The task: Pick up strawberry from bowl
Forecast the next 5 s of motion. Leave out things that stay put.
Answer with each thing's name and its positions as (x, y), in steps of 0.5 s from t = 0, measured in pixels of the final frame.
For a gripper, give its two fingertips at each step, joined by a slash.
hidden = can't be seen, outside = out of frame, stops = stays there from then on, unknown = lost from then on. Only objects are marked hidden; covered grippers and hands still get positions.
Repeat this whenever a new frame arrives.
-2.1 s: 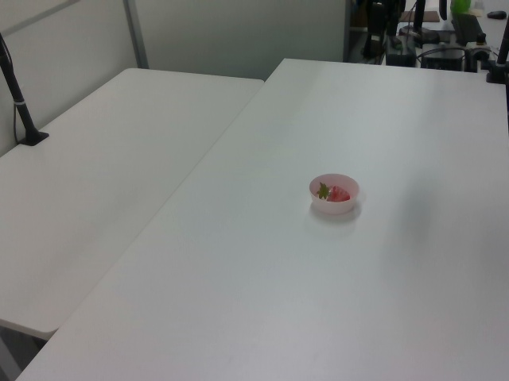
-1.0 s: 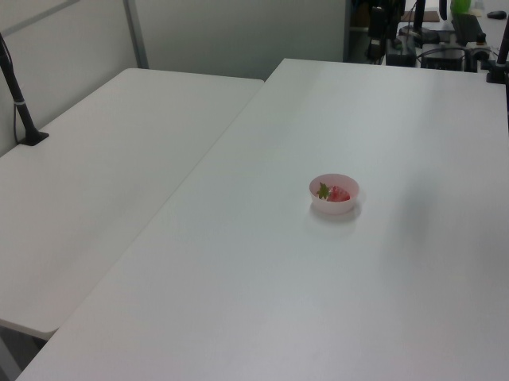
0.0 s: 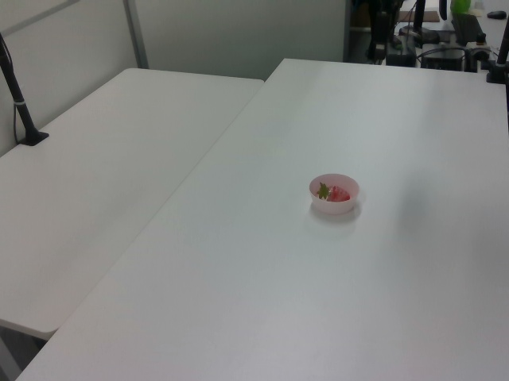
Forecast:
gripper: (388, 43)/(380, 59) (366, 83)/(359, 101) (348, 140)/(337, 160) (331, 176)/(322, 191) (333, 183)/(323, 199) (337, 194)/(328, 211) (333, 195)/(327, 208) (331, 189)/(324, 202) (339, 191)/(331, 209) (338, 193)/(334, 201) (338, 193)/(335, 199)

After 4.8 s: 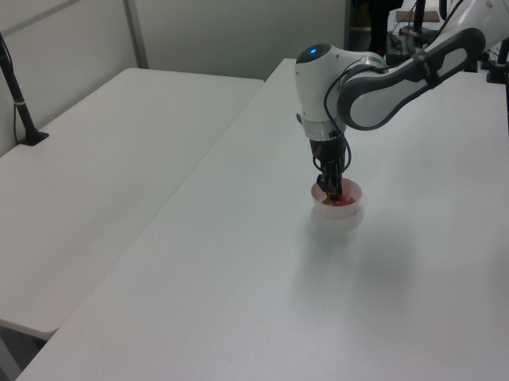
red strawberry: (338, 201) (338, 201) (338, 201) (338, 201) (337, 200) (339, 201) (340, 201) (341, 202) (343, 202) (348, 196) (349, 168)
pink bowl: (336, 198) (336, 198) (336, 198) (336, 198) (336, 198) (338, 198) (339, 199) (339, 201) (341, 200) (348, 200) (348, 199)
gripper: (338, 194)/(335, 200) (337, 189)/(335, 194) (346, 190)/(340, 206) (347, 192)/(338, 211) (337, 198)/(331, 211) (336, 200)/(332, 209) (337, 200)/(333, 208) (347, 196)/(338, 216) (347, 203)/(342, 218) (345, 196)/(340, 206) (346, 169)/(341, 178)

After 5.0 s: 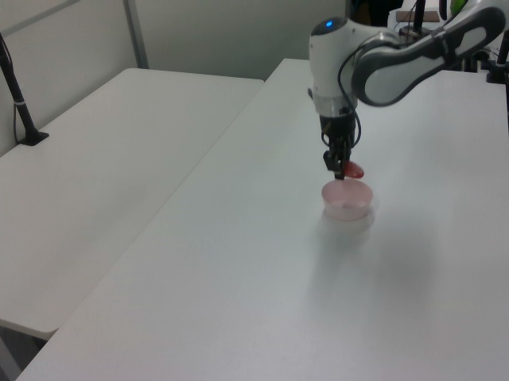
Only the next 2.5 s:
red strawberry: (348, 169) (371, 131) (385, 130) (379, 149) stops
gripper: (346, 170)/(340, 179) (367, 133)/(363, 141) (381, 135)/(378, 142) (375, 152)/(373, 161) (375, 111)/(363, 129) (391, 40)/(374, 50)

